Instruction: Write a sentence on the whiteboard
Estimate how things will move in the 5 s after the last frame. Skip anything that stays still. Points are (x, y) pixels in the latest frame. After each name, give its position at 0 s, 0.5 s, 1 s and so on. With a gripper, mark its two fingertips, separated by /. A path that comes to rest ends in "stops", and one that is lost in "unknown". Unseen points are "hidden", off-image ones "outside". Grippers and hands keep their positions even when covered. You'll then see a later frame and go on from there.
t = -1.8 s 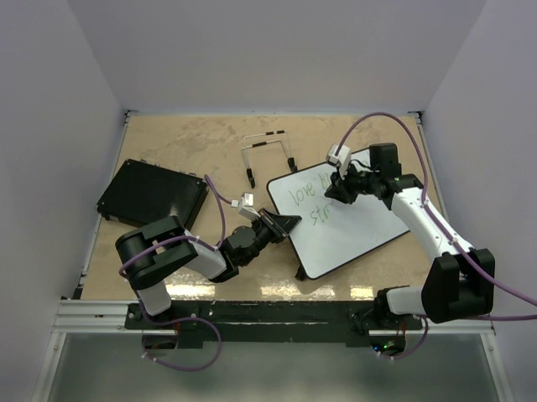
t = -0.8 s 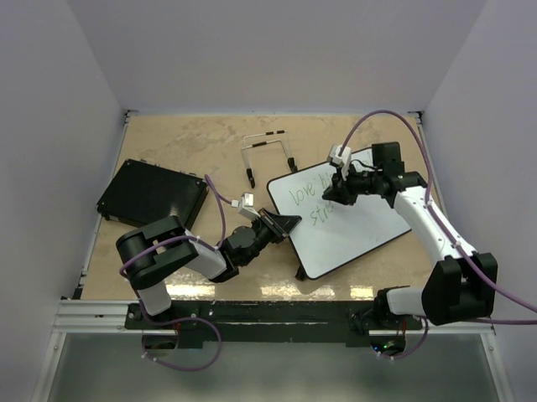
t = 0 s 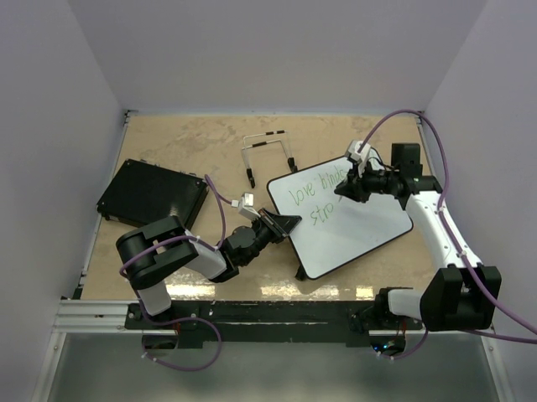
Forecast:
robot's right gripper: (336, 190)/(337, 187) (334, 192)/(335, 189) (330, 191)/(332, 188) (330, 190)/(331, 188) (330, 194)/(332, 192) (331, 200)/(332, 197) (330, 192)/(331, 190) (330, 188)/(332, 186) (332, 191)/(333, 188) (336, 195)/(337, 192) (342, 186)/(344, 183)

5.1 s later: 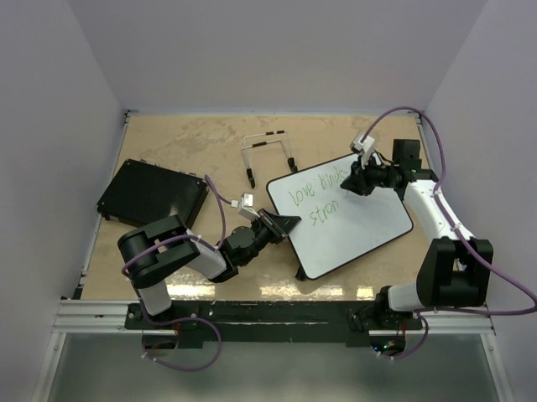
green marker: (352, 182) (348, 183) (344, 185) (344, 185) (346, 184) (347, 185) (347, 192) (344, 201) (345, 191) (363, 178) (364, 182)
robot's right gripper: (341, 185)/(343, 183) (338, 186)/(340, 184) (333, 188)/(335, 185) (334, 195)/(336, 192) (337, 189)/(339, 187) (337, 187)/(338, 184) (338, 197)/(339, 194) (335, 207)/(337, 205) (332, 199)/(334, 197) (355, 178)/(357, 175) (352, 185)/(354, 183)

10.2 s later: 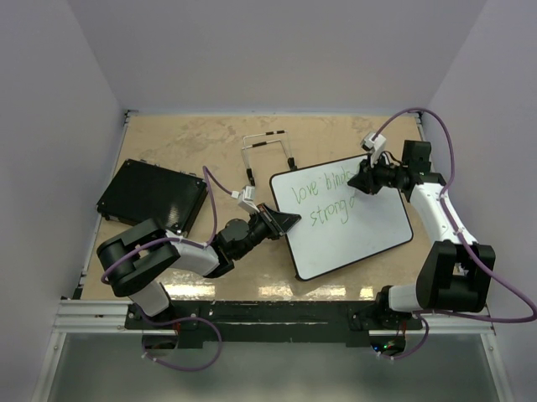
green marker: (359, 180) (360, 184) (361, 182) (362, 179) (363, 177) (365, 176) (365, 176) (367, 178) (372, 178) (381, 175) (379, 180)
robot's right gripper: (349, 182)/(351, 180) (349, 188)/(351, 186) (352, 186)/(354, 183) (351, 182)/(353, 180) (355, 179)/(357, 176) (354, 177)/(356, 175) (353, 181)/(355, 179) (354, 189)/(355, 187) (363, 177)/(365, 175) (370, 176)/(373, 174) (367, 183)/(369, 181)

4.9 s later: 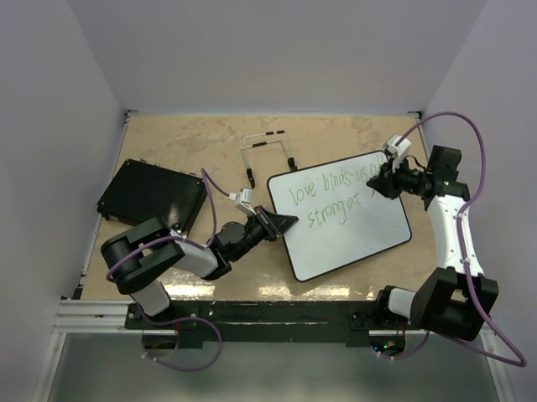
black-framed whiteboard: (338, 214) (338, 214) (338, 214) (339, 214) (342, 212) (346, 210) (348, 212) (342, 210) (334, 193) (320, 159) (276, 113)
green marker: (379, 181) (379, 178) (379, 176) (378, 174) (380, 172) (383, 170) (384, 173) (384, 168) (381, 165) (375, 162) (373, 162)
robot's left gripper: (296, 217)/(296, 217) (296, 217)/(296, 217) (296, 217)/(296, 217) (296, 217)/(296, 217) (296, 216)/(296, 216) (303, 212)/(303, 212) (304, 211)/(304, 211) (297, 205)/(297, 205) (292, 188)/(292, 188) (286, 159)/(286, 159) (226, 105)/(226, 105)
robot's right gripper: (368, 182)/(370, 180) (368, 181)/(370, 178) (367, 180)/(369, 178) (364, 175)/(366, 173) (367, 172)/(369, 170) (371, 172)/(373, 169) (373, 176)/(375, 173) (371, 173)/(373, 169) (368, 171)/(370, 168) (363, 160)/(365, 156) (359, 166)/(360, 163)

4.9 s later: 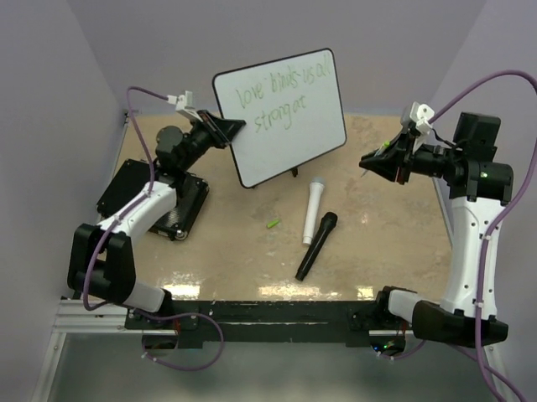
black-framed whiteboard: (279, 117) (267, 99) (272, 116) (267, 119) (265, 123) (264, 127) (265, 127) (264, 127) (261, 129) stops
green marker: (374, 159) (368, 169) (366, 173) stops
robot's left gripper: (243, 121)/(243, 121) (220, 100)/(220, 100) (228, 111)/(228, 111) (225, 113)/(225, 113) (220, 127)/(221, 127) (220, 131)/(220, 131) (222, 127)/(222, 127) (220, 130)/(220, 130) (217, 138)/(218, 138) (214, 141)/(218, 145) (210, 142)/(219, 149)
robot's right gripper: (361, 161)/(363, 157) (355, 174)/(356, 171) (353, 177)/(354, 174) stops

